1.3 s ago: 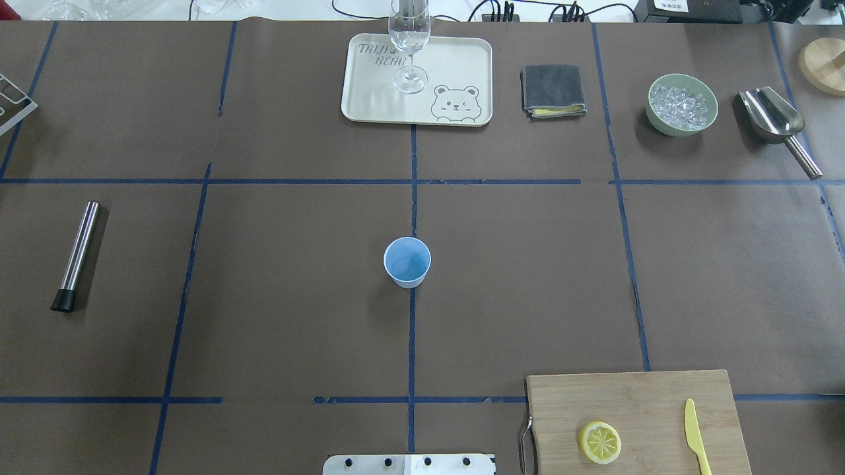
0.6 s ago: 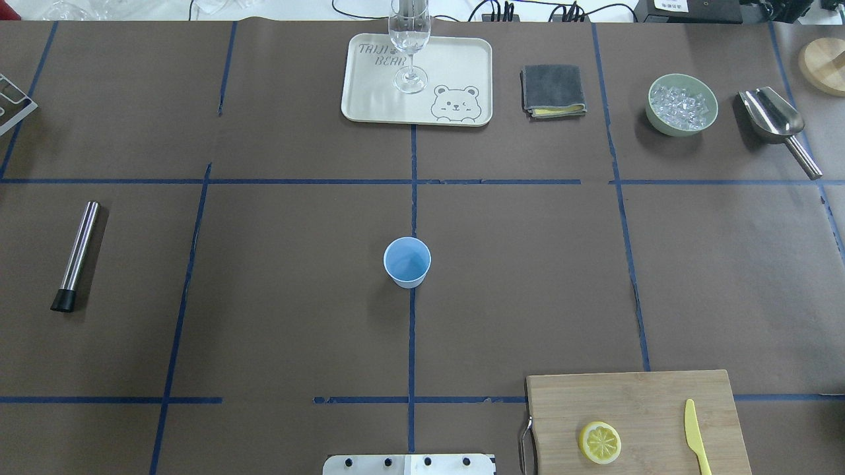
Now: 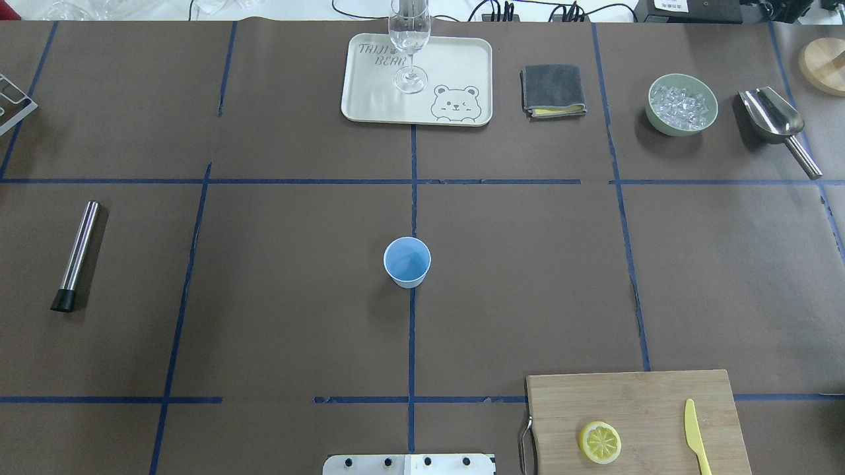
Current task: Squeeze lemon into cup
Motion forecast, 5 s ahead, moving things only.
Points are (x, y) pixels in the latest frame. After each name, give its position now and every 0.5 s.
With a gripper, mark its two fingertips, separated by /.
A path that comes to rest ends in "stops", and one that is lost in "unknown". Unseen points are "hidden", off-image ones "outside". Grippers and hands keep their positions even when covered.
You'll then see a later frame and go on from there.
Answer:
robot's right gripper: outside (814, 247)/outside (696, 305)/(744, 299) (599, 412)/(652, 406) (579, 449)/(633, 443) (575, 448)/(628, 442) (572, 447)/(624, 441) (573, 444)/(624, 439) (578, 442)/(624, 437) (582, 438)/(616, 435) (589, 429)/(610, 427)

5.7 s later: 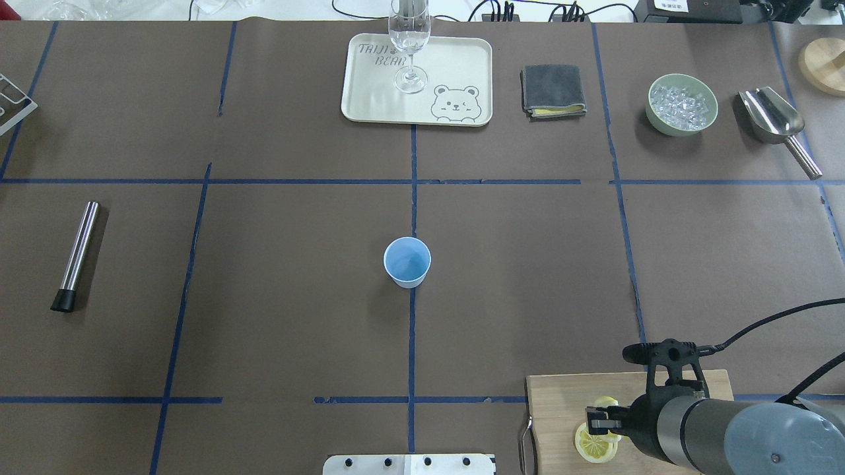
lemon slice: (605, 420) (526, 360) (486, 332) (413, 268) stops
robot's left gripper: outside outside outside outside outside outside outside outside outside outside/(19, 195) (41, 214)/(89, 217)
robot's right gripper: (589, 414)/(610, 413) (516, 359)/(538, 361) (432, 293)/(456, 297) (401, 264)/(424, 268) (396, 257)/(420, 262) (393, 256)/(421, 262) (389, 255)/(422, 262) (382, 253)/(428, 263) (396, 246)/(448, 258) (454, 242)/(508, 256) (468, 243)/(521, 258)

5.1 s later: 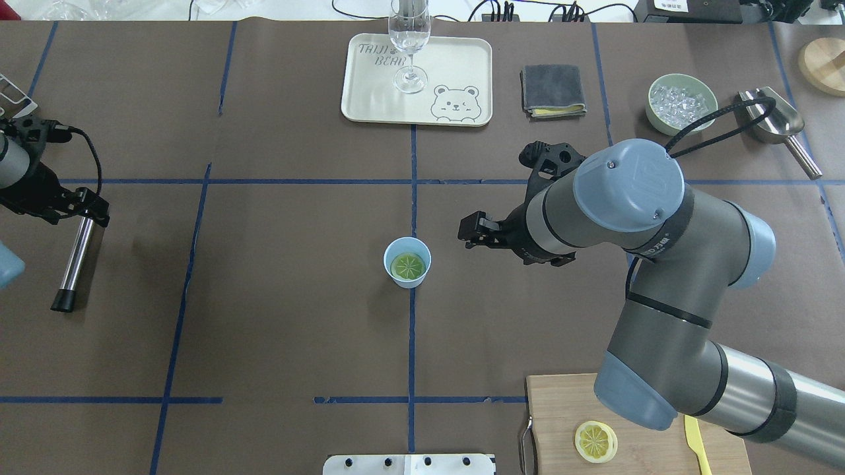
steel muddler with black tip: (77, 256) (77, 256) (77, 255) (114, 223) (213, 200) (300, 187) (357, 185) (390, 179) (400, 195) (405, 212) (409, 225)
robot's left gripper: (54, 219)/(101, 222) (68, 224)/(107, 228) (84, 225)/(98, 227) (122, 191)/(135, 196) (228, 159)/(241, 166) (304, 134)/(320, 137) (361, 145)/(377, 151) (389, 141)/(407, 146) (393, 161)/(411, 166) (399, 180)/(416, 185) (405, 197)/(421, 202)
robot's right gripper: (470, 244)/(523, 258) (468, 244)/(520, 259) (466, 245)/(519, 259) (472, 234)/(525, 250) (490, 219)/(542, 237) (520, 206)/(572, 226) (544, 199)/(595, 220) (561, 190)/(613, 212) stops

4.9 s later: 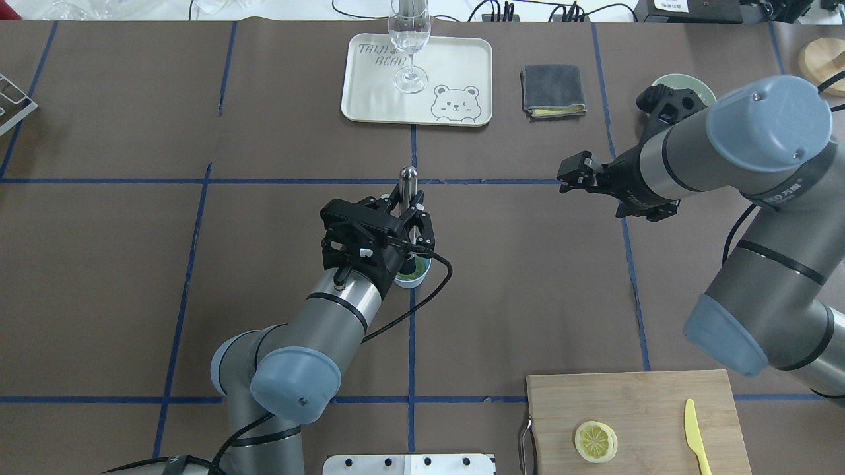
steel muddler with black tip: (408, 222) (411, 231) (411, 235) (417, 228) (426, 206) (422, 173) (343, 165) (243, 199) (143, 234) (107, 249) (82, 265)
robot's left gripper: (403, 193)/(420, 199) (406, 202)/(423, 207) (406, 205)/(422, 211) (414, 200)/(430, 206) (430, 157)/(449, 166) (417, 122)/(435, 132) (351, 127)/(367, 136) (229, 170)/(241, 177) (155, 199)/(168, 203) (111, 218)/(125, 222) (86, 234)/(100, 236)

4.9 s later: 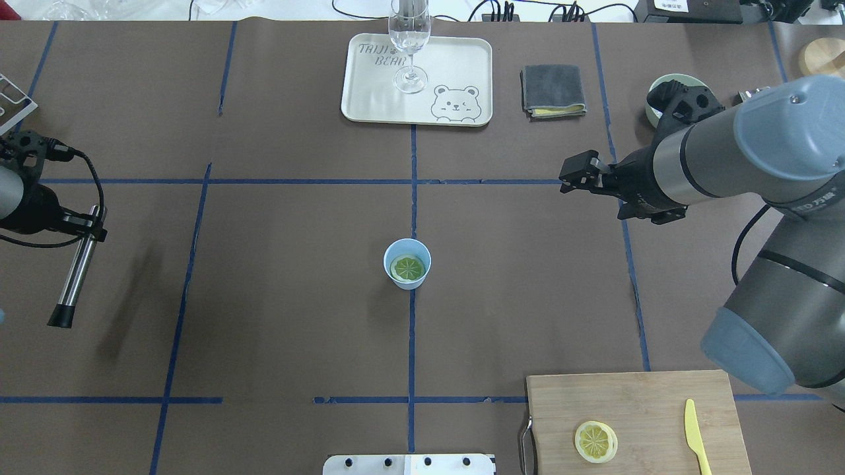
robot's left gripper: (87, 232)/(101, 235) (90, 232)/(105, 232) (87, 234)/(102, 235) (85, 235)/(102, 237) (67, 228)/(114, 234) (45, 185)/(95, 196) outside/(2, 164) outside outside outside outside
robot's right gripper: (564, 188)/(617, 212) (563, 189)/(615, 212) (562, 188)/(615, 212) (561, 188)/(614, 211) (561, 187)/(614, 211) (577, 196)/(631, 218) (658, 187)/(714, 198) (794, 193)/outside outside outside outside

